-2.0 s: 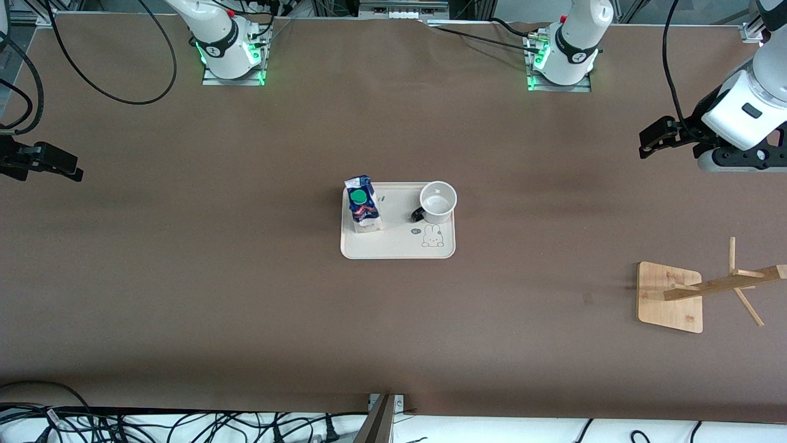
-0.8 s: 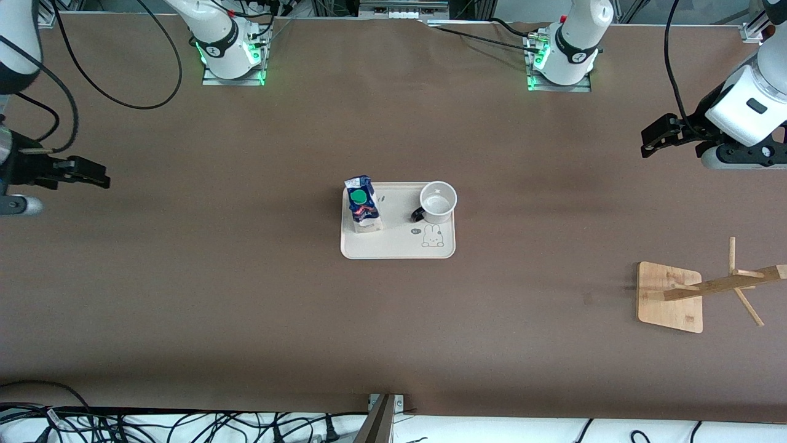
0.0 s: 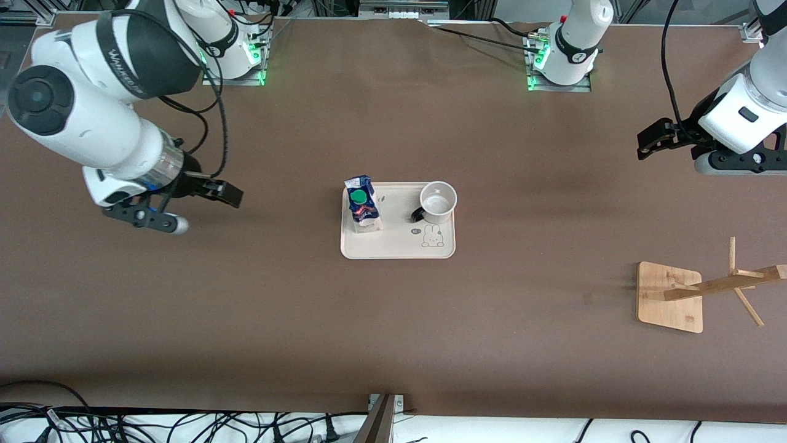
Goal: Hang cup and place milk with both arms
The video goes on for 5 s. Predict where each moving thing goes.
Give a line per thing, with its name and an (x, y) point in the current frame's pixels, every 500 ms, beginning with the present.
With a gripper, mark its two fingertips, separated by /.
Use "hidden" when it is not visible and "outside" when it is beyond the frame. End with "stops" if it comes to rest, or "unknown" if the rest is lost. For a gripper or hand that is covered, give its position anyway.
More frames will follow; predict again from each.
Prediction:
robot's right gripper: (193, 193)/(234, 204) (234, 200)/(275, 196) (273, 196)/(312, 186) (313, 204)/(350, 193) (332, 209)/(368, 199) (334, 208)/(370, 198) (338, 211)/(373, 203) (347, 214)/(370, 208) (354, 212)/(367, 208) (355, 211)/(368, 208) (349, 200)/(364, 197)

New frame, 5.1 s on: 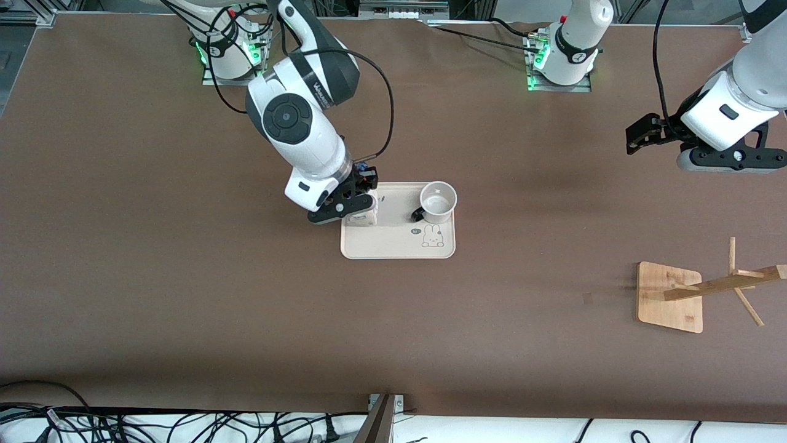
blue and white milk carton: (360, 197) (299, 200) (239, 204) (195, 211) (177, 220) (174, 225) (181, 224) (192, 224) stops
white smiley mug: (437, 202) (437, 202) (437, 202) (437, 202) (437, 202) (437, 202) (437, 202) (462, 203) (523, 207) (584, 211) (656, 217)
robot's left gripper: (630, 150)/(680, 151) (630, 149)/(680, 151) (583, 128)/(630, 135) (499, 134)/(536, 154) (433, 143)/(457, 169) (426, 169)/(439, 187) (429, 183)/(432, 189) (429, 187)/(430, 188) (439, 173)/(441, 175) (558, 189)/(561, 190) (652, 198)/(655, 199)
robot's right gripper: (347, 198)/(362, 194) (286, 196)/(301, 194) (208, 207)/(224, 206) (168, 217)/(183, 215) (151, 226)/(167, 225) (149, 231)/(164, 228) (163, 229)/(177, 225) (171, 230)/(184, 226) (167, 237)/(191, 230) (150, 231)/(185, 219) (88, 213)/(129, 200)

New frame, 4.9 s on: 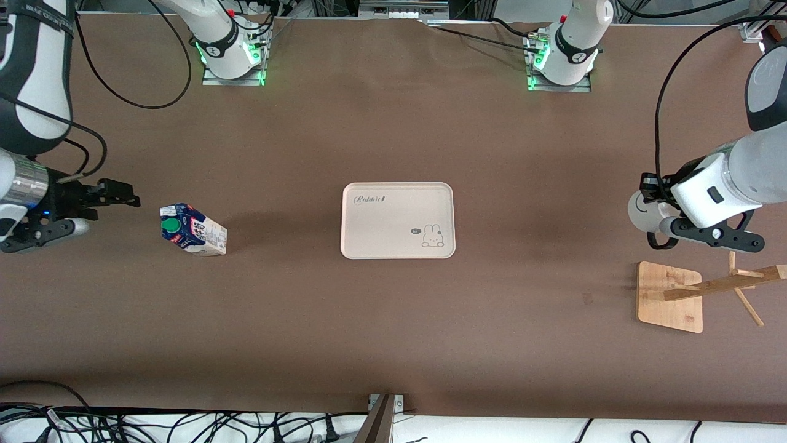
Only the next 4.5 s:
white smiley mug: (652, 214) (691, 240) (710, 257) (715, 260) (719, 262) (721, 270) (721, 280) (719, 276) (720, 280) (721, 283)
robot's left gripper: (648, 197)/(651, 198) (686, 222)/(690, 222) (704, 243)/(707, 244) (723, 240)/(726, 240) (728, 240)/(733, 240) (714, 237)/(742, 239) (674, 210)/(721, 218) (656, 199)/(708, 208) (675, 173)/(728, 175) (663, 169)/(716, 172)
robot's right gripper: (95, 214)/(135, 202) (57, 209)/(104, 197) (3, 195)/(56, 183) (4, 185)/(60, 175) (7, 184)/(62, 177) (3, 180)/(59, 174) outside/(50, 167) outside/(53, 164) (5, 165)/(58, 165) (10, 165)/(63, 165)

